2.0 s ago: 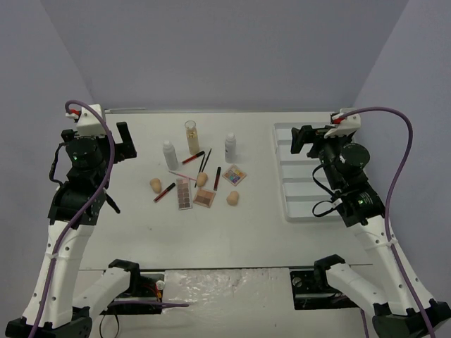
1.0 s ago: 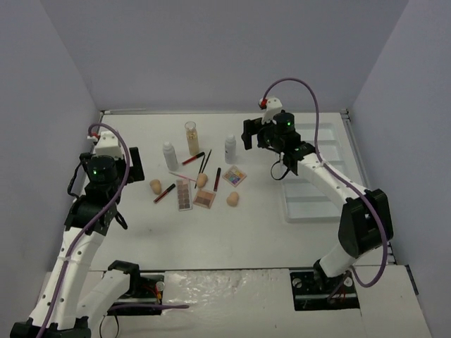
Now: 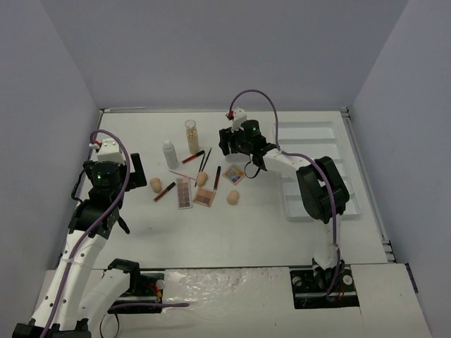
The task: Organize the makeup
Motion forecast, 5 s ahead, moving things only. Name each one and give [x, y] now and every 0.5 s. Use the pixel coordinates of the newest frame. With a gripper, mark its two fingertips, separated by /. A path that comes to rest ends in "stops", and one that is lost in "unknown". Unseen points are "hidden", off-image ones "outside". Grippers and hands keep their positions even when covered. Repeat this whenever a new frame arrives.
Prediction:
white bottle with dark mark: [230, 147] [255, 132] [302, 105] [322, 109] [328, 116] [329, 122] stops
robot's right gripper: [220, 146]/[233, 139] [227, 138]/[236, 134] [296, 98]/[307, 98] [324, 107]/[334, 108] [322, 118]/[332, 119] [325, 115]/[335, 117] [325, 118]/[335, 120] [317, 117]/[340, 120] [305, 91]/[333, 88] [210, 127]/[228, 113] [192, 140]/[207, 126]

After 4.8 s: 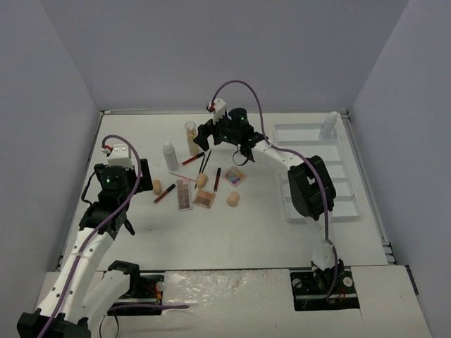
clear bottle of beige liquid: [192, 137] [192, 137] [192, 137] [193, 137] [196, 136] [247, 124] [304, 111] [306, 116] [308, 120] stops
robot's right gripper: [194, 139]/[210, 125] [188, 140]/[203, 127] [184, 138]/[197, 125] [183, 135]/[191, 127] [186, 132]/[192, 126] [247, 91]/[256, 88] [298, 102]/[308, 102] [298, 111]/[308, 112] [308, 112]/[317, 113] [305, 112]/[317, 113] [299, 114]/[322, 116]

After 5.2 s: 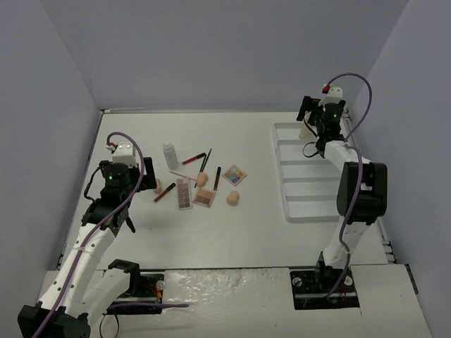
white bottle: [170, 155] [170, 155] [170, 155] [170, 155] [174, 153] [200, 149] [219, 153] [223, 151] [224, 151] stops
robot's left gripper: [123, 173]/[151, 171] [144, 167]/[169, 167] [154, 159]/[177, 160] [161, 155]/[179, 156] [170, 150]/[179, 151] [201, 130]/[207, 137] [220, 152]/[224, 160] [225, 151]/[229, 160] [227, 152]/[230, 161] stops
robot's right gripper: [301, 108]/[325, 110] [309, 96]/[337, 98] [293, 110]/[320, 108] [280, 124]/[306, 119] [272, 129]/[297, 121] [246, 130]/[264, 116] [225, 138]/[238, 122] [217, 144]/[229, 127] [215, 147]/[228, 130] [214, 148]/[226, 132] [216, 150]/[222, 142]

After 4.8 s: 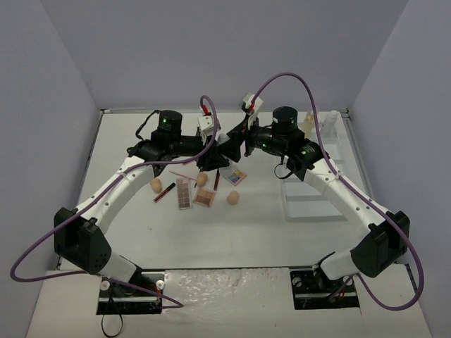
white bottle: [225, 153] [230, 149] [242, 142] [276, 121] [287, 119] [286, 123] stops
beige makeup sponge: [233, 198] [233, 198] [233, 198] [233, 198] [233, 198] [233, 198] [233, 198] [233, 198] [233, 198] [237, 194] [251, 180]
robot's left gripper: [227, 155]/[230, 163] [227, 154]/[231, 164] [214, 145]/[227, 165] [138, 150]/[165, 154] [114, 177]/[143, 175] [111, 177]/[140, 174] [110, 176]/[140, 173] [111, 175]/[140, 172] [115, 175]/[144, 172] [117, 174]/[146, 173] [119, 174]/[147, 173]
robot's right gripper: [216, 149]/[225, 137] [217, 150]/[223, 141] [228, 139]/[236, 132] [269, 111]/[279, 109] [284, 109]/[294, 109] [283, 114]/[293, 114] [278, 116]/[295, 116] [275, 107]/[300, 104] [229, 174]/[252, 170] [225, 192]/[242, 191] [232, 196]/[234, 196]

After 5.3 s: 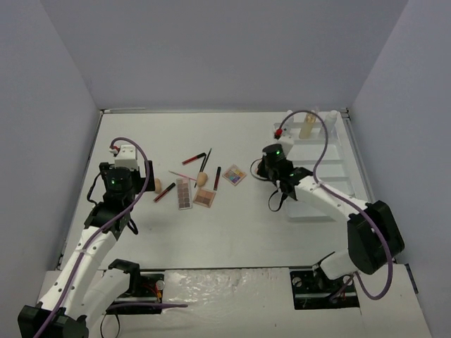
beige makeup sponge: [261, 171] [300, 157] [323, 148] [323, 148] [323, 148] [323, 148] [323, 148] [323, 148] hidden hidden hidden
beige makeup sponge: [202, 180] [202, 180] [202, 180] [202, 180] [202, 180] [202, 180] hidden hidden hidden [309, 149] [307, 148]
robot's left gripper: [119, 174]/[148, 173] [118, 173]/[147, 172] [118, 173]/[147, 172] [119, 173]/[148, 172] [120, 174]/[149, 173] [121, 175]/[150, 174] [122, 175]/[150, 174] [123, 176]/[151, 176] [125, 178]/[153, 177] [130, 182]/[157, 179] [139, 184]/[164, 178]
robot's right gripper: [260, 166]/[262, 166] [318, 147]/[319, 149] [324, 143]/[330, 149] [319, 138]/[332, 148] [225, 157]/[242, 155] [195, 180]/[211, 176] [201, 179]/[204, 179] [235, 152]/[237, 152] [313, 148]/[315, 149] [309, 145]/[315, 150] [307, 128]/[320, 138]

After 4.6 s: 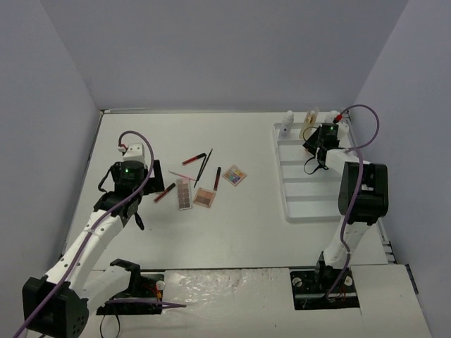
beige makeup sponge: hidden hidden hidden hidden hidden [202, 163] [211, 168] [214, 167] [246, 154] [275, 151] [292, 154]
robot's left gripper: [131, 181]/[158, 178] [139, 184]/[163, 178] [146, 187]/[162, 182] [154, 187]/[158, 186] [169, 166]/[171, 166] [209, 168]/[210, 169] [213, 168]/[213, 170] [213, 167]/[214, 168] [190, 157]/[211, 168] [127, 167]/[155, 165] [124, 174]/[152, 171]
robot's right gripper: [308, 144]/[316, 150] [307, 126]/[320, 136] [291, 125]/[307, 133] [284, 130]/[302, 138] [255, 136]/[272, 137] [208, 156]/[221, 151] [205, 160]/[217, 156] [211, 161]/[215, 160] [234, 151]/[236, 151] [289, 141]/[291, 142] [290, 147]/[301, 153]

